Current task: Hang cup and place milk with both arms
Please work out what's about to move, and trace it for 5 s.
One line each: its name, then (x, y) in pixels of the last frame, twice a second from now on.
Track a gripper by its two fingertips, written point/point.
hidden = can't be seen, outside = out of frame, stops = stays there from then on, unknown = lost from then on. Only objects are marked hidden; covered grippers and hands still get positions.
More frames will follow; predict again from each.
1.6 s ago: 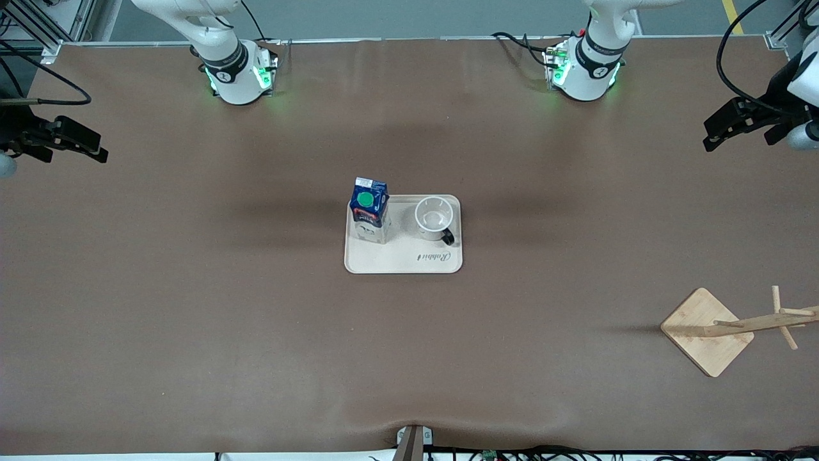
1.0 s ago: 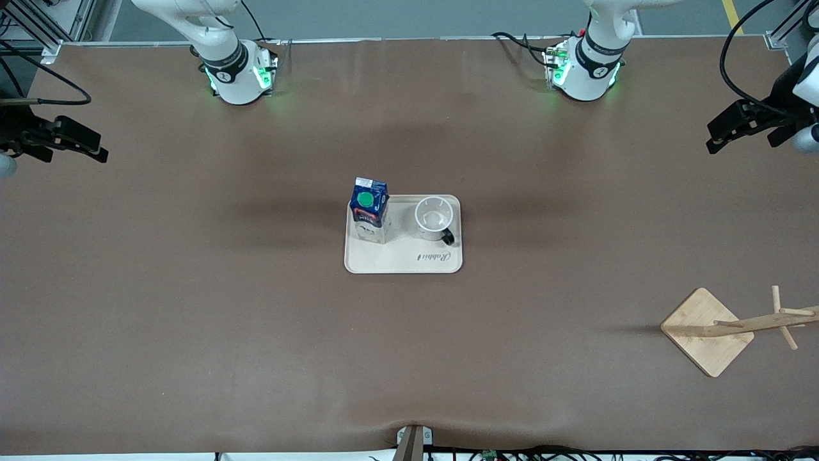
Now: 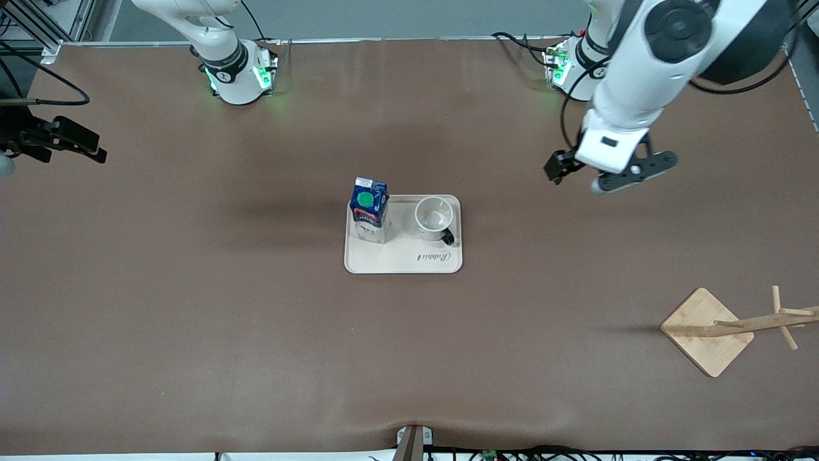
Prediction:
blue and white milk carton: (370, 210) (370, 210) (370, 210) (370, 210) (370, 210) (370, 210) (370, 210) (370, 210) (370, 211) (368, 214) (331, 212)
white smiley cup with black handle: (435, 219) (435, 219) (435, 219) (435, 219) (433, 221) (450, 246) (500, 260) (570, 263) (658, 264) (717, 267) (736, 275)
robot's left gripper: (559, 179)/(601, 164) (490, 190)/(524, 173) (454, 200)/(481, 181) (437, 206)/(456, 191) (439, 212)/(448, 204) (452, 228)/(454, 227) (499, 241)/(501, 239) (584, 247)/(587, 246) (687, 254)/(691, 254) (745, 255)/(748, 255) (781, 264)/(785, 264)
robot's right gripper: (52, 158)/(103, 158) (56, 162)/(106, 162) (57, 164)/(108, 164) (58, 164)/(109, 164) (77, 181)/(125, 182) (128, 203)/(169, 204) (239, 187)/(280, 196) (320, 181)/(358, 191) (338, 188)/(375, 197) (348, 190)/(384, 198) (356, 195)/(384, 201)

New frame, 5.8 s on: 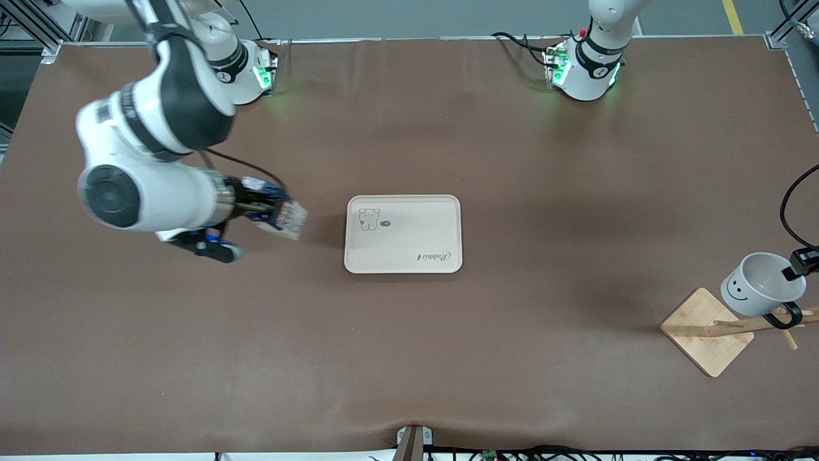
blue and white milk carton: (275, 210) (194, 213) (177, 212) (177, 211) (179, 209) stops
white smiley cup with black handle: (763, 287) (770, 321) (769, 314) (767, 309) (767, 319) stops
robot's left gripper: (788, 276)/(791, 275) (782, 278)/(791, 277) (773, 274)/(814, 268) (765, 258)/(812, 254) (767, 237)/(818, 232) (772, 230)/outside (777, 226)/outside (754, 216)/(811, 212) (720, 199)/(776, 193) (698, 174)/(753, 170) (689, 156)/(743, 154)
robot's right gripper: (249, 193)/(278, 202) (142, 201)/(168, 203) (146, 198)/(169, 199) (147, 199)/(171, 200) (135, 199)/(169, 200) (118, 200)/(154, 201) (53, 206)/(102, 202) (32, 175)/(86, 169) (51, 128)/(105, 124) (56, 135)/(109, 133) (52, 137)/(105, 135)

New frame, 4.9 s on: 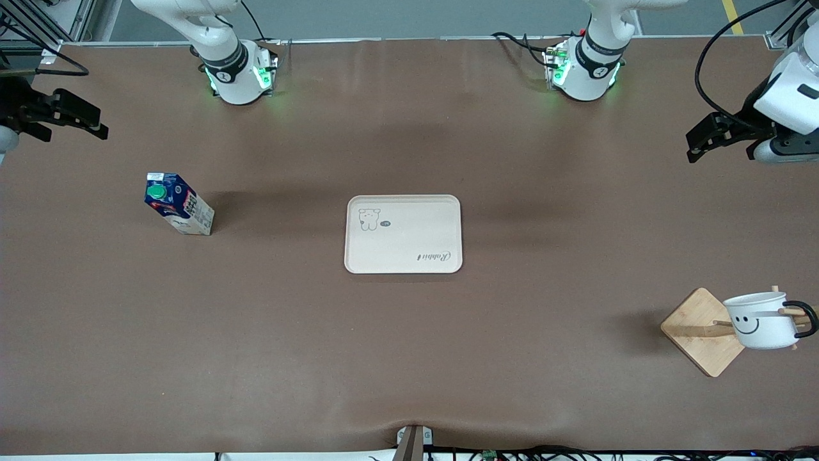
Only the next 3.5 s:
robot's left gripper: (691, 159)/(746, 156) (691, 151)/(745, 149) (700, 149)/(755, 146) (710, 148)/(766, 144) (716, 149)/(772, 144) stops

